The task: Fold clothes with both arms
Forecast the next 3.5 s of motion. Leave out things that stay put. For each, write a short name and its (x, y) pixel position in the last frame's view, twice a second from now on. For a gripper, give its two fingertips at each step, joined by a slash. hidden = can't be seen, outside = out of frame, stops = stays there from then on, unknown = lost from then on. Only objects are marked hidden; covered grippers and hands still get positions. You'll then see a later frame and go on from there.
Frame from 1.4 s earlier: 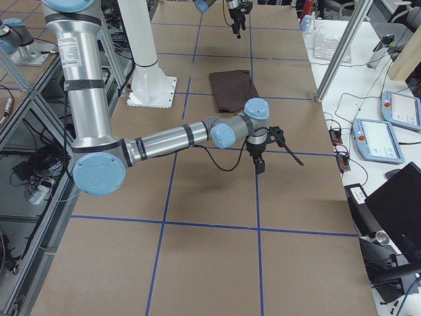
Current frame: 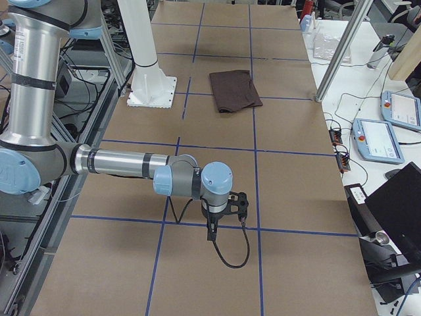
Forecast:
robot's left gripper: (236, 0)/(233, 6) outside/(228, 1) stops
robot's right gripper: (212, 212)/(212, 235) (210, 209)/(208, 233) (210, 209)/(208, 233) (210, 209)/(209, 233) (212, 207)/(211, 231) (213, 205)/(213, 228) stops

